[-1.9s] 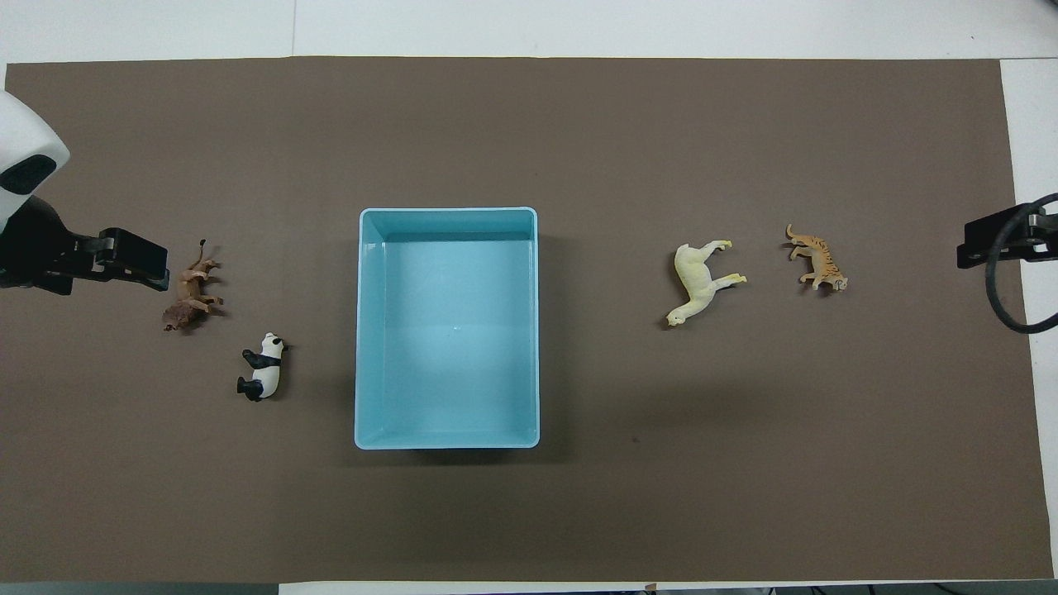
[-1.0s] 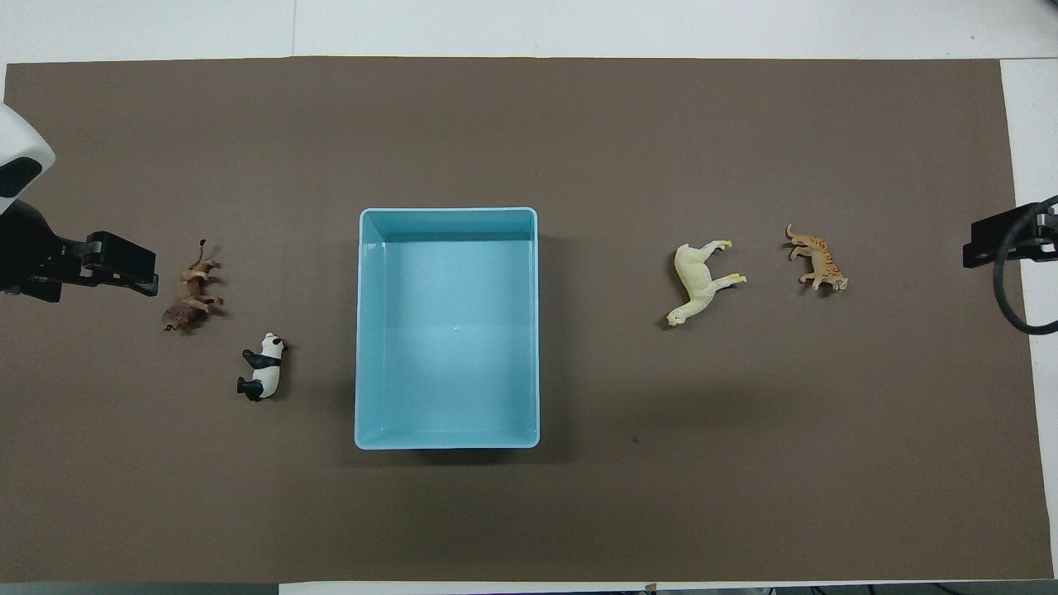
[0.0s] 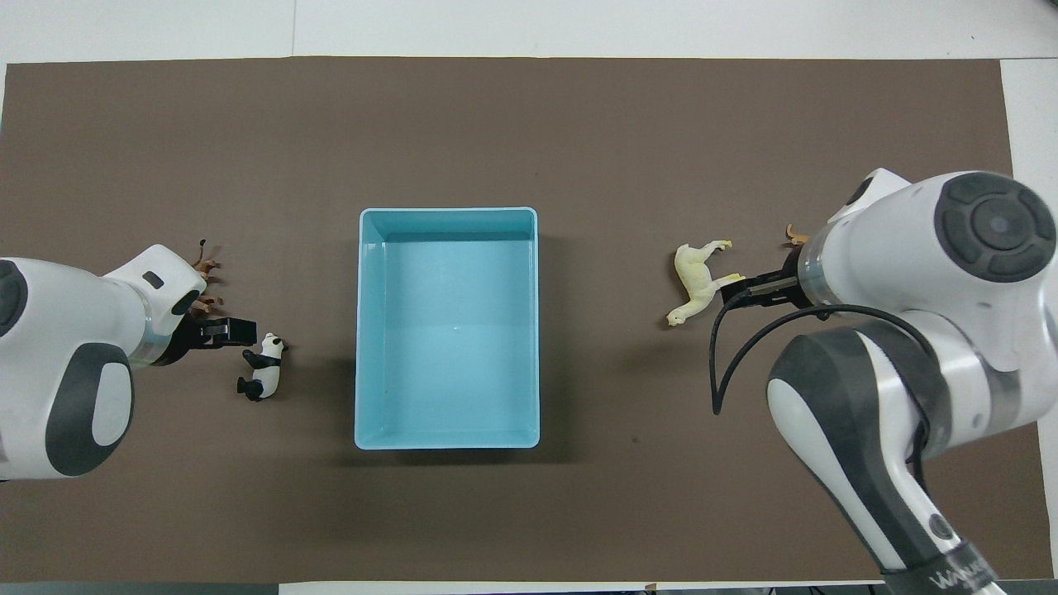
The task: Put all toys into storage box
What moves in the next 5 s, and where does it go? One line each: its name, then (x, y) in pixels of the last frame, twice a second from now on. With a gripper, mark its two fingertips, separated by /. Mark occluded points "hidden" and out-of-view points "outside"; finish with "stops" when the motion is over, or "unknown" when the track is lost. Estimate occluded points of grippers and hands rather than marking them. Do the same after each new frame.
black and white toy panda: (261, 367) (261, 367) (261, 367) (261, 367) (263, 367) (270, 335) (355, 309) (437, 328) (446, 336) hidden hidden
cream toy horse: (701, 281) (701, 281) (701, 281) (701, 281) (700, 279) (715, 259) (768, 227) (819, 223) (742, 244) hidden (486, 342)
robot's left gripper: (245, 335)/(179, 341) (273, 351)/(213, 356) (282, 365)/(223, 369) (288, 377)/(230, 380) (281, 380)/(247, 382) (279, 349)/(245, 354) (362, 297)/(324, 307) (443, 305)/(389, 324) (267, 257)/(200, 271) (171, 255)/(103, 262) (185, 258)/(120, 265)
robot's right gripper: (809, 284)/(738, 297) (752, 279)/(692, 295) (732, 268)/(676, 286) (721, 272)/(668, 290) (705, 273)/(678, 282) (713, 258)/(689, 267) (777, 217)/(748, 226) (841, 216)/(805, 226) (763, 235)/(727, 243) (501, 314)/(468, 319) (473, 327)/(435, 332)

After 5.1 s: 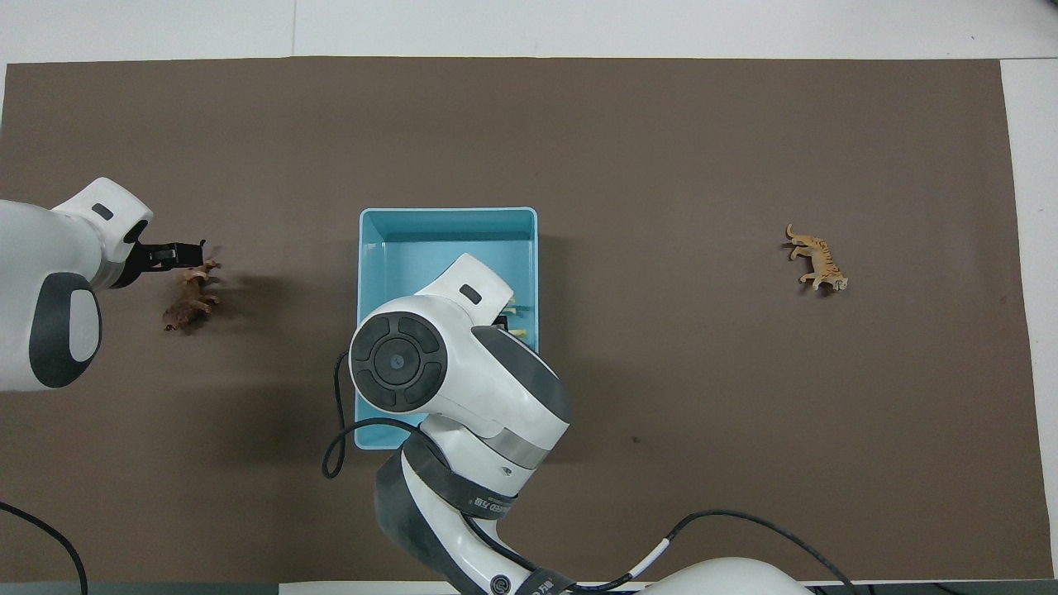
brown toy lion: (193, 294) (200, 299) (214, 309) (243, 271) (274, 232) (390, 233) (435, 252) stops
orange toy tiger: (817, 261) (817, 261) hidden (817, 261) (817, 261) (817, 261) (820, 257) (750, 219) hidden hidden (465, 390)
robot's left gripper: (190, 257)/(125, 264) (218, 264)/(159, 271) (209, 268)/(189, 271) (207, 243)/(201, 245) (231, 220)/(224, 223) (329, 213)/(323, 217) (363, 235)/(319, 262) (194, 274)/(105, 303) (174, 303)/(84, 320) (161, 293)/(73, 305) (168, 286)/(79, 298)
robot's right gripper: (479, 323)/(431, 327) (567, 262)/(494, 264) (773, 178)/(703, 193) (837, 232)/(778, 247) (847, 245)/(791, 262) (838, 246)/(785, 262) (830, 248)/(798, 257) (777, 212)/(740, 221) (527, 276)/(484, 279) (480, 321)/(436, 323) (535, 272)/(466, 265)

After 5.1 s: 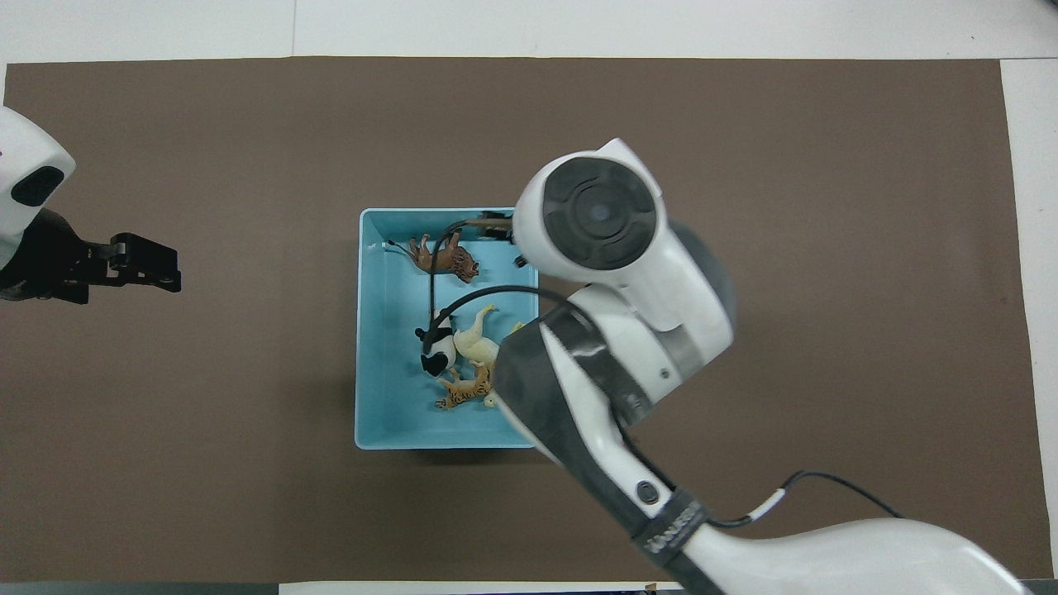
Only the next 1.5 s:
robot's right gripper: (576, 240)/(505, 232) (814, 153)/(734, 148) (991, 227)/(897, 225) (1045, 261)/(945, 256)

